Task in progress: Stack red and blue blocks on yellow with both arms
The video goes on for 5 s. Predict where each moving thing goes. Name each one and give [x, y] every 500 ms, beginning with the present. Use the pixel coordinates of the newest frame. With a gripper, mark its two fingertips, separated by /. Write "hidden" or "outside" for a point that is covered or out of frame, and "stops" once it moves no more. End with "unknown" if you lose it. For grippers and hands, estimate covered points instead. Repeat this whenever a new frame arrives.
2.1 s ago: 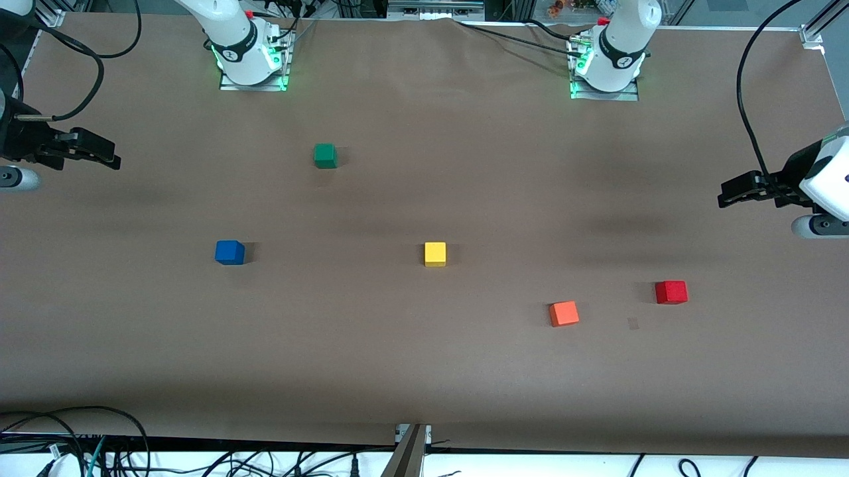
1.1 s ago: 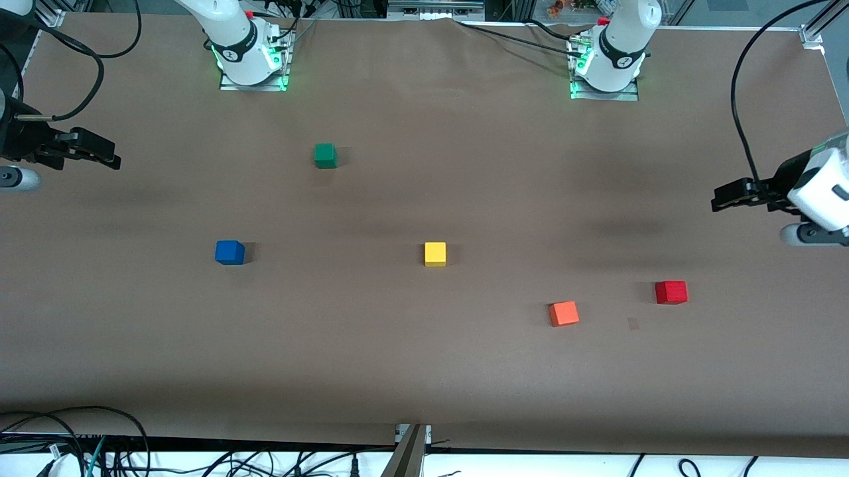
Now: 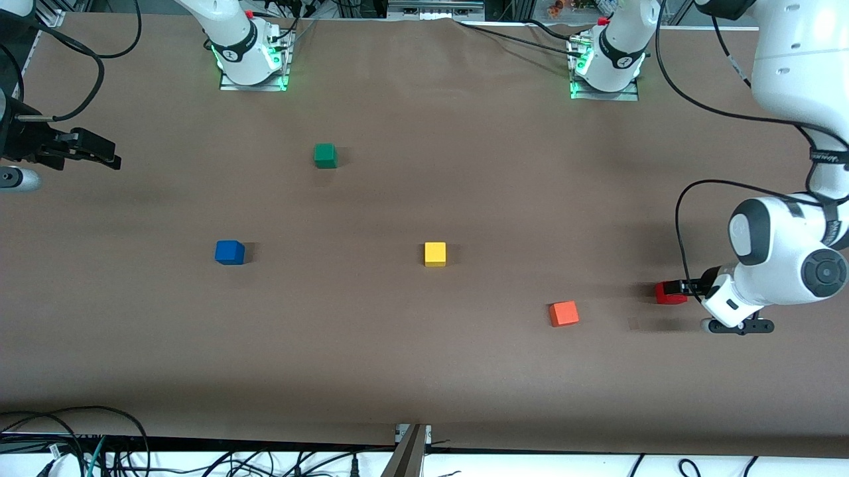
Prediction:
red block: [671, 291] [671, 292] [667, 294] [646, 305] hidden [439, 248] stops
robot's left gripper: [666, 291]/[703, 291] [655, 291]/[690, 291] [659, 291]/[680, 291] [611, 299]/[634, 301] [472, 256]/[496, 258] [425, 244]/[447, 246] stops
robot's right gripper: [65, 165]/[117, 165] [65, 166]/[117, 165] [65, 165]/[117, 165] [65, 166]/[117, 165] [66, 169]/[117, 169] [95, 192]/[142, 193] [93, 200]/[140, 200] [119, 214]/[162, 213] [151, 229]/[190, 228] [165, 239]/[203, 239] [197, 250]/[233, 250]

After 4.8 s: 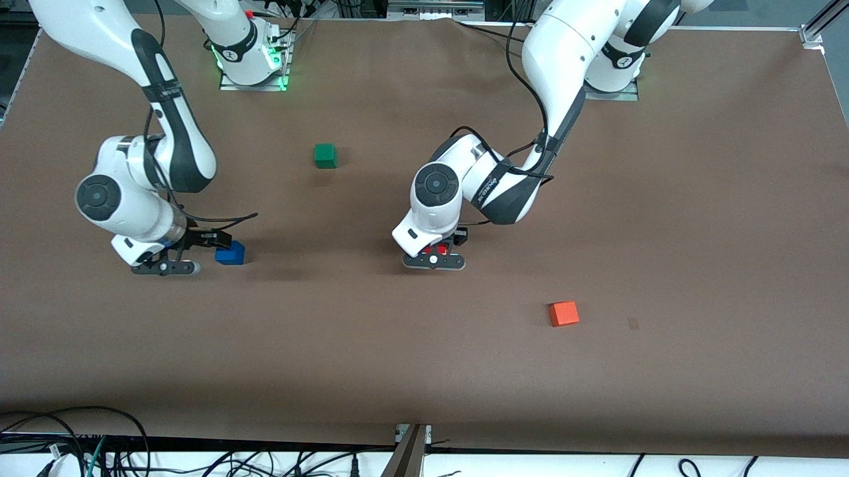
blue block: [229, 252] [229, 252] [229, 252] [237, 253] [296, 245] [394, 239] [433, 232] stops
robot's left gripper: [423, 244]/[444, 245] [423, 245]/[446, 246] [437, 260]/[477, 256] [602, 272]/[651, 262] [706, 230]/[759, 222] [721, 211]/[774, 208] [712, 185]/[763, 183] stops
robot's right gripper: [189, 246]/[225, 247] [204, 254]/[239, 254] [212, 256]/[239, 256] [218, 258]/[238, 258] [281, 247]/[305, 248] [384, 239]/[407, 242] [420, 233]/[443, 235] stops

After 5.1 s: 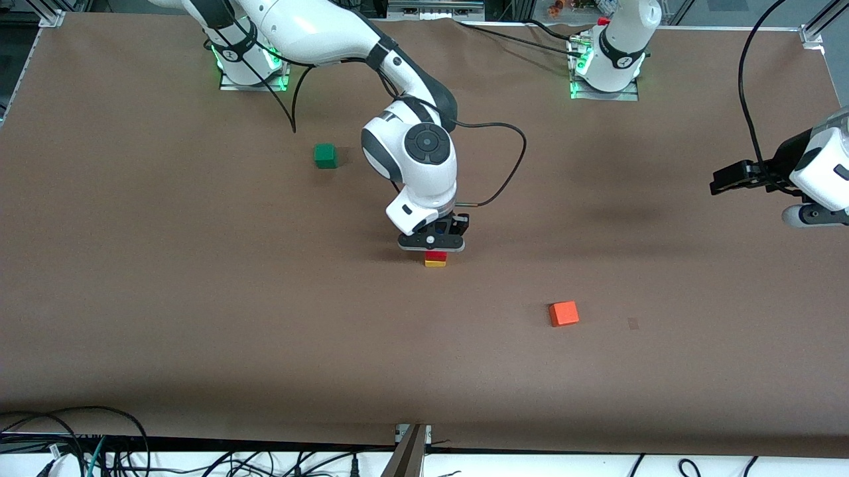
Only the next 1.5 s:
robot's right gripper: [425, 238]/[447, 239] [424, 239]/[448, 240] [411, 238]/[450, 240] [291, 238]/[337, 251]

